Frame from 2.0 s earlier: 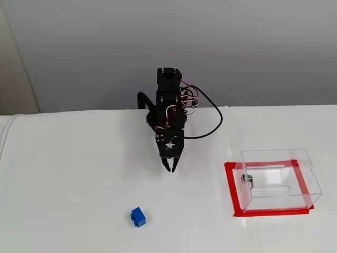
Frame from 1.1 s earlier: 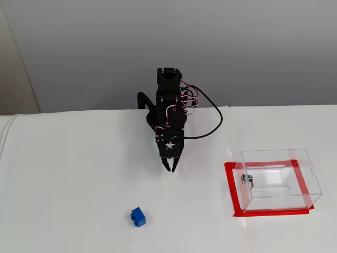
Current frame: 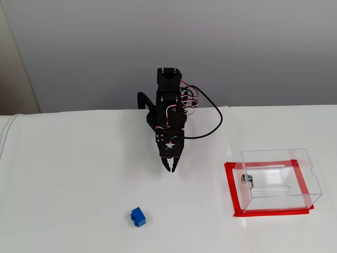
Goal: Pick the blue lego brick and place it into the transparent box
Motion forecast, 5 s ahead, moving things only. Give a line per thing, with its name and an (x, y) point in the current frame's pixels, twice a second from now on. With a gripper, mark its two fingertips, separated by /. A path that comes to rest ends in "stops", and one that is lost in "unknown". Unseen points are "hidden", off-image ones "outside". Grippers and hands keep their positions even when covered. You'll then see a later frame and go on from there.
gripper: (171, 171)/(171, 171) (171, 171)/(171, 171) (171, 171)/(171, 171) (171, 171)/(171, 171) (171, 171)/(171, 171) (171, 171)/(171, 171) (171, 171)/(171, 171) (171, 171)/(171, 171) (171, 171)/(171, 171) (174, 168)/(174, 168) (175, 165)/(175, 165)

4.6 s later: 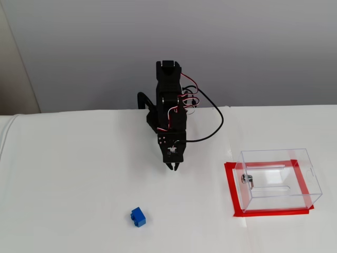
gripper: (174, 167)/(174, 167) (174, 165)/(174, 165) (159, 169)/(159, 169) (133, 170)/(133, 170) (113, 176)/(113, 176) (128, 187)/(128, 187) (131, 193)/(131, 193) (139, 196)/(134, 198) (143, 200)/(131, 206) (145, 209)/(133, 216) (150, 211)/(139, 218)

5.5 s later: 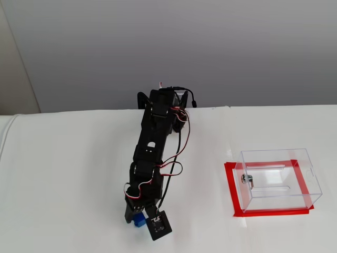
blue lego brick: (138, 217) (138, 217) (144, 217) (145, 218) (151, 214) (164, 200) (200, 176) (244, 149) (273, 138) (285, 157) (288, 164)
gripper: (150, 210)/(139, 217) (150, 209)/(140, 217) (151, 209)/(147, 212) (149, 213)/(145, 216) (153, 212)/(148, 215) (165, 201)/(161, 204) (200, 181)/(196, 182) (242, 155)/(239, 158) (269, 138)/(269, 141) (281, 159)/(280, 162) (281, 166)/(281, 169)

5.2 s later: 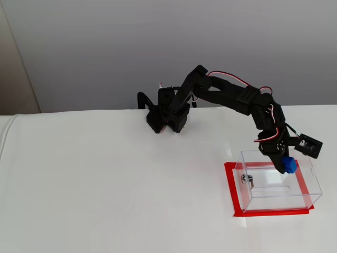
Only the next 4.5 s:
blue lego brick: (289, 164) (268, 174) (262, 176) stops
gripper: (281, 165)/(281, 169) (281, 165)/(281, 173) (281, 165)/(281, 172) (282, 163)/(282, 163) (252, 160)/(252, 161) (204, 158)/(204, 158) (179, 152)/(179, 152) (175, 163)/(174, 163) (171, 169)/(171, 169) (171, 169)/(171, 169)

